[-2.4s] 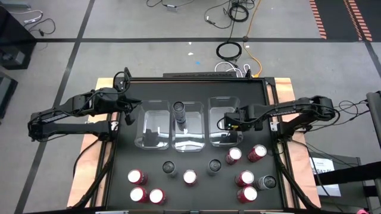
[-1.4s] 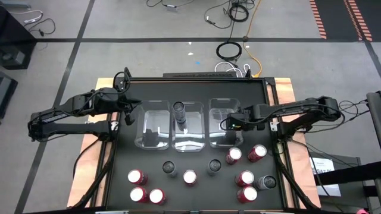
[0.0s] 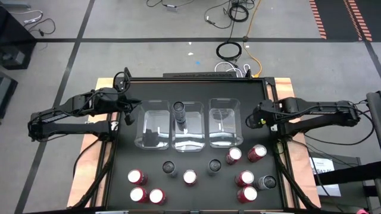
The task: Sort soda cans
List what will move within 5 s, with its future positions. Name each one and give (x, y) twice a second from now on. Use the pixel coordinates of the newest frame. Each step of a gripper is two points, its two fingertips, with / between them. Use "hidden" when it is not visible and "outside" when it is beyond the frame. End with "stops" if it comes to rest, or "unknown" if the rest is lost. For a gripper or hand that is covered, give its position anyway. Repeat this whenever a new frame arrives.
dark red soda can: (257, 153) (257, 153) (257, 153) (257, 153) (257, 153) (257, 153) (257, 151) (252, 133) (235, 122) (218, 111) (217, 112)
robot's right gripper: (255, 124)/(264, 122) (257, 120)/(270, 116) (258, 127)/(271, 124) (255, 143)/(269, 140) (254, 152)/(268, 151) (253, 152)/(265, 151) (257, 149)/(269, 149) (249, 132)/(260, 132) (236, 116)/(248, 115) (216, 109)/(227, 106) (209, 112)/(220, 109)

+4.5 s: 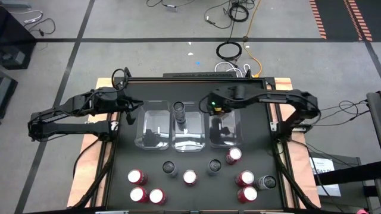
robot's left gripper: (144, 102)/(144, 103) (144, 102)/(144, 103) (144, 102)/(144, 103) (144, 102)/(145, 103) (145, 105)/(146, 106) (144, 114)/(145, 115) (150, 128)/(150, 128) (129, 142)/(129, 142) (129, 151)/(131, 152) (128, 154)/(137, 157) (140, 166)/(151, 172)
robot's right gripper: (216, 109)/(227, 106) (209, 112)/(220, 109) (209, 112)/(221, 108) (212, 105)/(225, 102) (219, 122)/(233, 118) (229, 139)/(242, 133) (236, 146)/(249, 137) (241, 149)/(252, 138) (239, 147)/(251, 136) stops

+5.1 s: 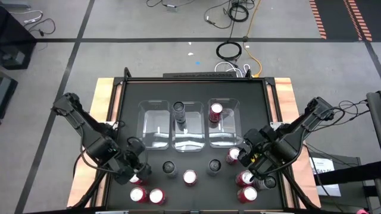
robot's left gripper: (142, 166)/(152, 172) (139, 164)/(151, 170) (134, 169)/(146, 175) (128, 174)/(140, 181) (126, 174)/(137, 183) (122, 171)/(133, 180) (121, 166)/(132, 176) (122, 167)/(133, 177) (123, 168)/(134, 178) stops

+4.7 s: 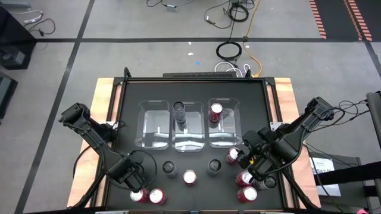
bright red soda can: hidden hidden hidden (136, 175) (137, 162) (140, 141) (147, 122) (151, 117) stops
robot's left gripper: (122, 168)/(134, 179) (121, 170)/(132, 182) (119, 170)/(130, 182) (120, 170)/(129, 180) (123, 159)/(131, 168) (126, 131)/(134, 139) (139, 111)/(144, 122) (147, 104)/(149, 115) stops

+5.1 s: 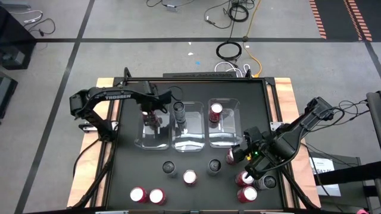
robot's left gripper: (146, 106)/(148, 118) (145, 106)/(148, 118) (142, 105)/(144, 119) (140, 98)/(146, 111) (131, 103)/(141, 113) (133, 107)/(143, 118) (135, 109)/(144, 121) (135, 109)/(144, 120) (136, 107)/(143, 122) (137, 106)/(141, 123) (138, 109)/(142, 124)
robot's right gripper: (232, 146)/(245, 140) (232, 146)/(245, 140) (232, 146)/(245, 140) (232, 146)/(245, 140) (236, 155)/(249, 148) (231, 162)/(244, 155) (228, 159)/(241, 153) (227, 156)/(238, 152) (234, 156)/(246, 152) (229, 134)/(241, 129) (229, 127)/(241, 122)

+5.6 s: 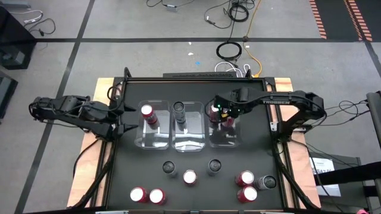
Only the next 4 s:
robot's left gripper: (137, 111)/(140, 127) (138, 112)/(139, 128) (138, 112)/(140, 128) (139, 112)/(140, 127) (139, 112)/(141, 127) (144, 112)/(146, 128) (155, 128)/(157, 143) (157, 138)/(160, 153) (161, 143)/(165, 158)
robot's right gripper: (223, 118)/(233, 114) (224, 111)/(234, 108) (223, 111)/(235, 108) (223, 109)/(235, 107) (229, 107)/(240, 107) (230, 140)/(242, 138) (240, 163)/(252, 159) (242, 172)/(255, 165) (241, 178)/(253, 170)

